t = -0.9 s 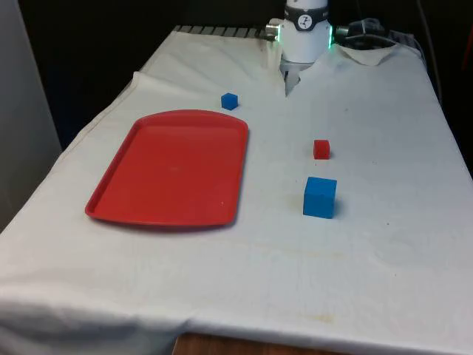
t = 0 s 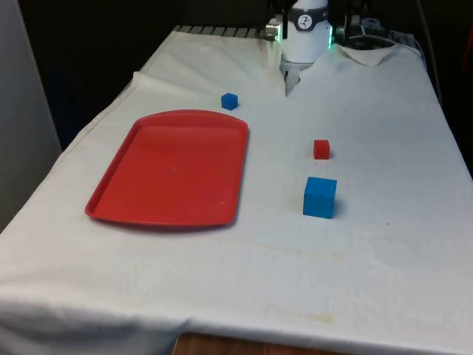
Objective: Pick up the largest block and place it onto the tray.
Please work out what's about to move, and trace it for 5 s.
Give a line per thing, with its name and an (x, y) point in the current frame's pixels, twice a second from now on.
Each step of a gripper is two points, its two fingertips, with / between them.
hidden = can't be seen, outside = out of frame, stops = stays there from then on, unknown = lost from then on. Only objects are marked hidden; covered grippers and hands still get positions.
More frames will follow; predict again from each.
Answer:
large blue block: (320, 197) (320, 197) (320, 197) (320, 197) (320, 197) (320, 197) (320, 197) (319, 197) (314, 197) (309, 179) (291, 161)
black gripper: (285, 38)/(346, 41) (282, 70)/(343, 73) (280, 96)/(338, 101) (283, 120)/(341, 125) (294, 142)/(353, 147) (293, 162)/(352, 167) (290, 181)/(347, 187) (289, 198)/(341, 203) (294, 204)/(332, 208) (291, 188)/(327, 191) (273, 169)/(309, 173)

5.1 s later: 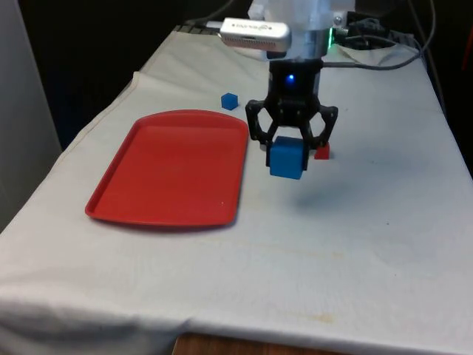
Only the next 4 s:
large blue block: (287, 158) (258, 142) (228, 136) (208, 133) (188, 129) (183, 138) (178, 146) (174, 153) (176, 156)
black gripper: (268, 166)/(305, 169) (239, 150)/(276, 155) (209, 143)/(245, 149) (190, 139)/(224, 146) (171, 135)/(202, 142) (167, 142)/(197, 149) (162, 150)/(192, 157) (158, 154)/(189, 162) (153, 150)/(195, 160)

